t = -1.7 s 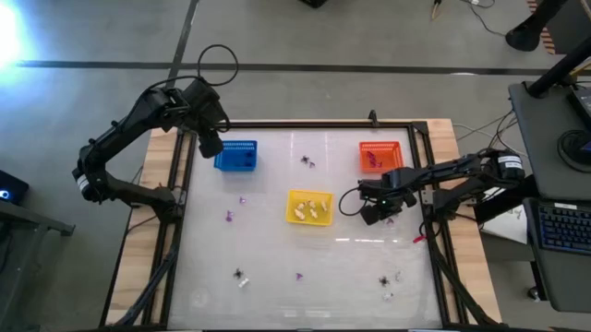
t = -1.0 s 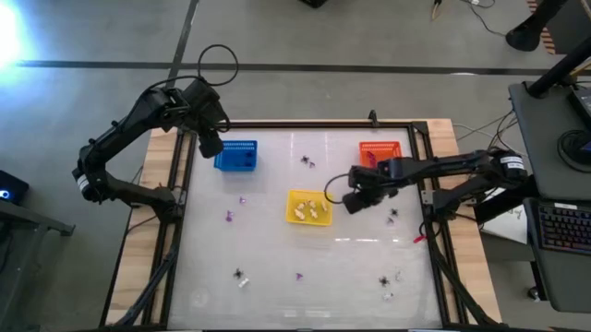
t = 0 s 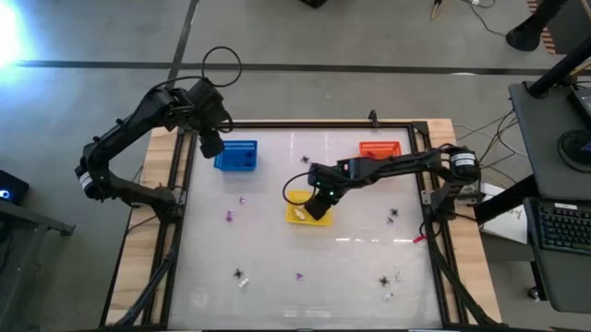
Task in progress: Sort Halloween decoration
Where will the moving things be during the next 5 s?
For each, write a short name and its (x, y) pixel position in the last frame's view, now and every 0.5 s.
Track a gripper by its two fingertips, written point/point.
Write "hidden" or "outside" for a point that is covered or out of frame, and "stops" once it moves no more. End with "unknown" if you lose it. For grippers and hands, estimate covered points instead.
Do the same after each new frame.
robot's left gripper: (212, 127)/(216, 135) (211, 130)/(215, 139) (208, 133)/(212, 141) (209, 147)/(212, 155) (213, 168)/(216, 176) (224, 199)/(226, 208) (225, 226)/(229, 234) (235, 257)/(239, 266) (242, 277)/(245, 286) stops
robot's right gripper: (316, 206)/(317, 206) (317, 207)/(318, 207) (315, 209)/(315, 209) (310, 186)/(310, 186) (318, 186)/(318, 185) (332, 188)/(332, 188) (343, 184)/(343, 184) (347, 181)/(347, 181) stops

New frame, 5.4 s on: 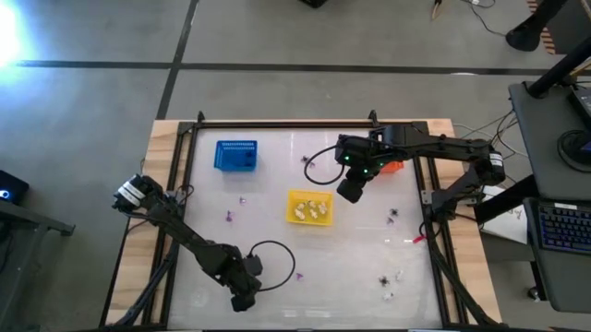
small white decoration: hidden hidden hidden hidden (292, 200) (299, 214) (300, 218) stops
robot's left gripper: (244, 286)/(244, 286) (251, 279)/(251, 279) (278, 231)/(278, 231) (287, 210)/(287, 210) (291, 199)/(291, 200) (295, 198)/(294, 202) (287, 192)/(286, 196) (260, 179)/(260, 184) (243, 177)/(243, 181) stops
robot's right gripper: (349, 181)/(350, 181) (349, 181)/(350, 181) (349, 180)/(349, 180) (348, 179)/(349, 179) (344, 179)/(344, 178) (342, 177)/(342, 176) (336, 175)/(336, 175) (332, 174)/(333, 174) (332, 171)/(333, 171) stops

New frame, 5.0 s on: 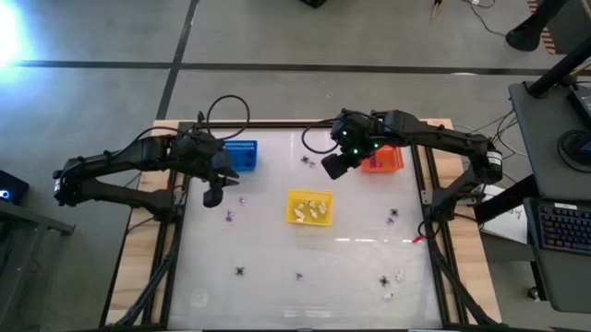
robot's right gripper: (329, 172)/(335, 169) (322, 167)/(327, 163) (308, 169)/(312, 165) (351, 177)/(356, 172) (372, 199)/(379, 195) (383, 210)/(390, 208) (384, 218)/(391, 217) (387, 222)/(394, 221) (387, 222)/(394, 222) (388, 220)/(395, 219) (388, 217)/(395, 216)

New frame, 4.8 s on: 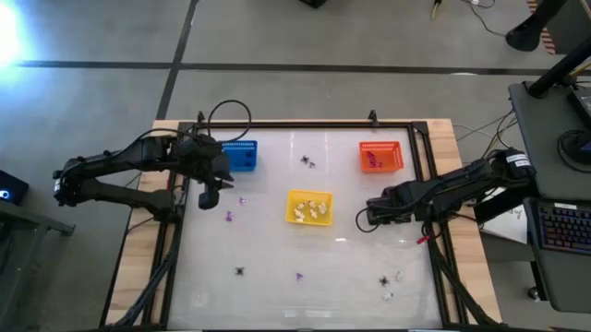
robot's left gripper: (233, 181)/(233, 186) (233, 181)/(233, 186) (233, 181)/(233, 186) (231, 182)/(231, 187) (228, 184)/(228, 188) (222, 179)/(222, 183) (221, 173)/(222, 178) (221, 171)/(222, 175) (223, 168)/(225, 172) (227, 170)/(229, 175) (233, 177)/(235, 185)
robot's right gripper: (388, 219)/(395, 218) (388, 216)/(393, 216) (388, 218)/(389, 218) (369, 211)/(370, 211) (367, 198)/(368, 198) (373, 172)/(373, 172) (382, 158)/(382, 158) (381, 154)/(382, 154) (379, 155)/(384, 153) (366, 151)/(371, 150) (361, 164)/(366, 163)

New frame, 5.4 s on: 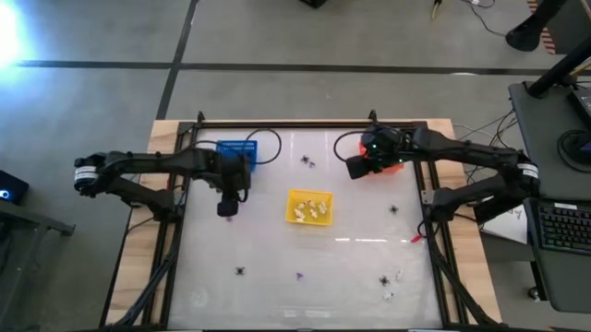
small purple decoration: (242, 200) hidden hidden hidden hidden hidden hidden (285, 175) (299, 164) (309, 161) (309, 161)
robot's left gripper: (240, 190)/(240, 197) (241, 195)/(241, 202) (243, 197)/(243, 203) (243, 197)/(243, 203) (245, 198)/(245, 202) (246, 201)/(246, 201) (254, 201)/(254, 201) (278, 181)/(278, 181) (296, 166)/(296, 166) (306, 161)/(306, 161) (306, 161)/(306, 161)
robot's right gripper: (353, 169)/(358, 167) (348, 168)/(353, 166) (348, 173)/(352, 171) (348, 174)/(352, 172) (348, 174)/(352, 172) (348, 175)/(353, 173) (349, 175)/(353, 173) (347, 175)/(351, 172) (336, 169)/(340, 165) (324, 167)/(326, 161) (315, 164)/(317, 158)

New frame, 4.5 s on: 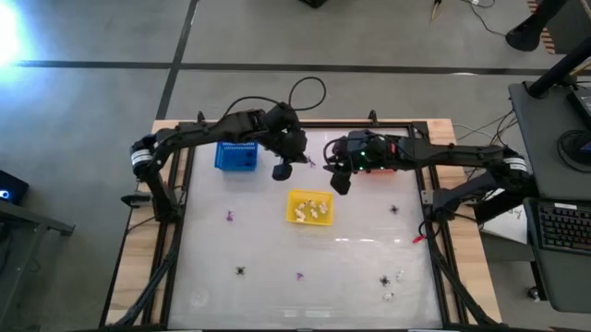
robot's left gripper: (306, 161)/(306, 161) (306, 161)/(306, 161) (306, 160)/(306, 160) (308, 160)/(308, 160) (308, 159)/(308, 159) (308, 157)/(308, 157) (307, 156)/(307, 156) (303, 153)/(303, 153) (298, 149)/(298, 149) (293, 142)/(293, 142) (292, 141)/(292, 145)
robot's right gripper: (324, 167)/(326, 161) (315, 164)/(317, 158) (311, 161)/(313, 155) (310, 159)/(311, 155) (309, 158)/(309, 157) (310, 156)/(310, 156) (321, 153)/(321, 153) (363, 149)/(363, 149) (382, 158)/(382, 158) (384, 156)/(384, 156) (381, 157)/(386, 154)

